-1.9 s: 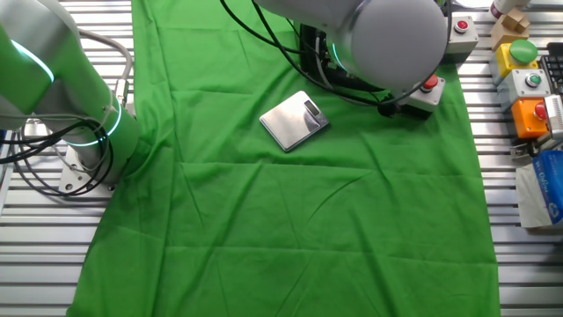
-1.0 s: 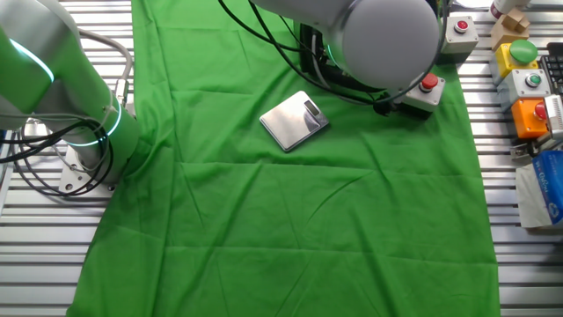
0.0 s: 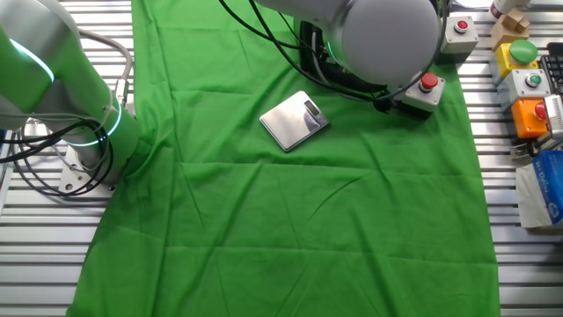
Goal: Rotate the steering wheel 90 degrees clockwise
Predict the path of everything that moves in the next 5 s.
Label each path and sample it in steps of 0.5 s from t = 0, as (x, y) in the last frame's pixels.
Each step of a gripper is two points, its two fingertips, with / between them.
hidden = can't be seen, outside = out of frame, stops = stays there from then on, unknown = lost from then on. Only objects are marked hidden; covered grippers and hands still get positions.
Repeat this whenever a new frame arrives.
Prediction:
gripper: (333, 30)/(333, 30) (333, 30)/(333, 30) (333, 29)/(333, 29) (334, 29)/(334, 29) (333, 29)/(333, 29) (334, 29)/(334, 29) (334, 30)/(334, 30) (333, 29)/(333, 29) (334, 24)/(334, 24) (331, 8)/(331, 8) (331, 3)/(331, 3)

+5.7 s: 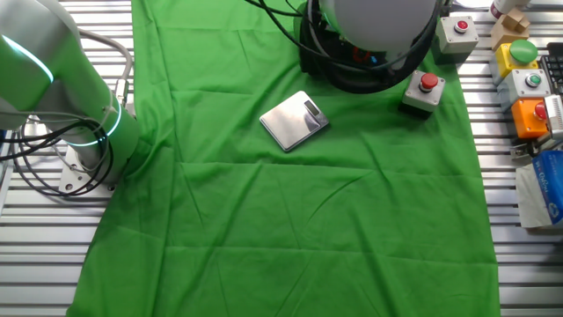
gripper: outside outside outside outside outside outside (343, 10)/(343, 10) (351, 28)/(351, 28) (362, 47)/(362, 47) (365, 54)/(365, 54) (365, 55)/(365, 55)

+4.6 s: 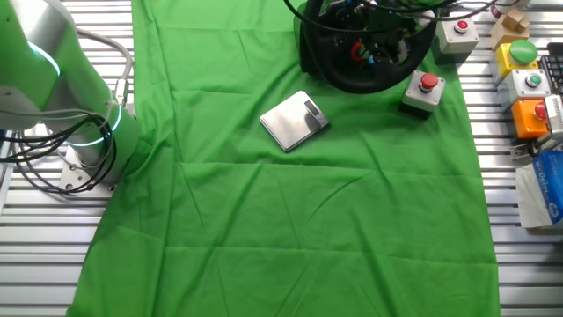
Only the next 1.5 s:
gripper: (365, 54)/(365, 54) (365, 55)/(365, 55) (365, 54)/(365, 54) (365, 73)/(365, 73)

